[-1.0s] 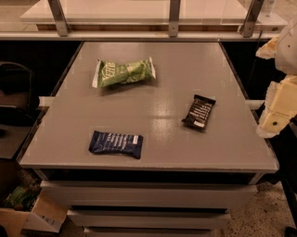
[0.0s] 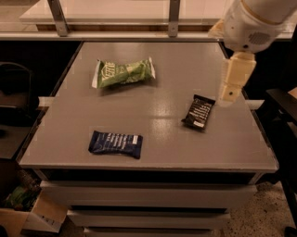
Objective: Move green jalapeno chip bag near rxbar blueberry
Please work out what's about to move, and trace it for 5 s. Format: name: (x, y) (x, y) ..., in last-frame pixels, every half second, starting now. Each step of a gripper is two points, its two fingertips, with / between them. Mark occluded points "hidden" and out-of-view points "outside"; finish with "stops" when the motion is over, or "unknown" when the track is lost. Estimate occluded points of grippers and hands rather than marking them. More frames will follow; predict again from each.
green jalapeno chip bag: (123, 73) (123, 73) (123, 73) (123, 73) (123, 73) (123, 73) (123, 73) (124, 74) (125, 75) (131, 74) (137, 69)
robot gripper: (224, 104)/(210, 34) (196, 92)/(176, 29) (171, 86)/(149, 28) (152, 83)/(129, 30) (140, 85)/(116, 35) (136, 90)/(114, 47) (137, 96)/(117, 56) (134, 94)/(118, 63) (130, 86)/(121, 70) (133, 81)/(128, 72) (137, 74)/(134, 68)

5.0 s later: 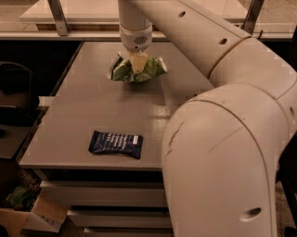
green jalapeno chip bag: (137, 69) (137, 66) (134, 72) (130, 82) (126, 92) (122, 99) (119, 103) (117, 105) (116, 106) (118, 117) (118, 118)
robot gripper: (137, 74)/(134, 68) (138, 72)/(134, 65) (136, 78)/(132, 71) (132, 87)/(129, 80) (129, 97)/(126, 89) (125, 104)/(123, 96) (122, 109)/(120, 100) (120, 112)/(118, 103) (119, 112)/(116, 103) (123, 125)/(113, 88) (125, 130)/(113, 79)

